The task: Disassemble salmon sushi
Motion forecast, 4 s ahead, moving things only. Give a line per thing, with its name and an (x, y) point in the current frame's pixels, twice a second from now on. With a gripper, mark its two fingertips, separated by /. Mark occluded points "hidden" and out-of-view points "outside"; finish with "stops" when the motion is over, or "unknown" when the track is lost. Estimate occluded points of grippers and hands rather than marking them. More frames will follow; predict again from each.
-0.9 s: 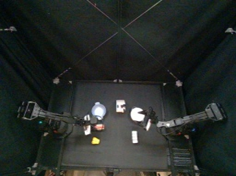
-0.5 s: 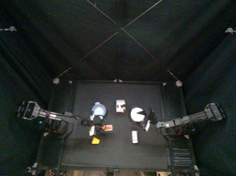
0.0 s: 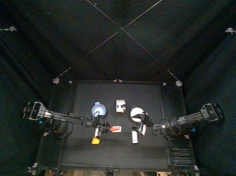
orange salmon slice: (115, 129) (119, 129) (122, 128) (124, 126) (124, 126) (124, 126) (121, 125) (119, 125) (117, 125)
white sushi rice block: (116, 129) (121, 130) (123, 128) (125, 127) (125, 127) (125, 126) (127, 125) (129, 125) (130, 124)
robot's left gripper: (112, 126)/(111, 132) (116, 126)/(115, 132) (119, 125)/(118, 131) (120, 123)/(119, 130) (120, 123)/(119, 129) (120, 123)/(119, 129) (120, 123)/(119, 129) (116, 122)/(115, 128) (113, 122)/(112, 128)
robot's right gripper: (130, 128)/(132, 119) (129, 133)/(129, 123) (127, 133)/(127, 124) (126, 133)/(127, 123) (126, 131)/(127, 123) (126, 130)/(127, 123) (126, 130)/(127, 123) (129, 129)/(130, 122) (131, 128)/(132, 122)

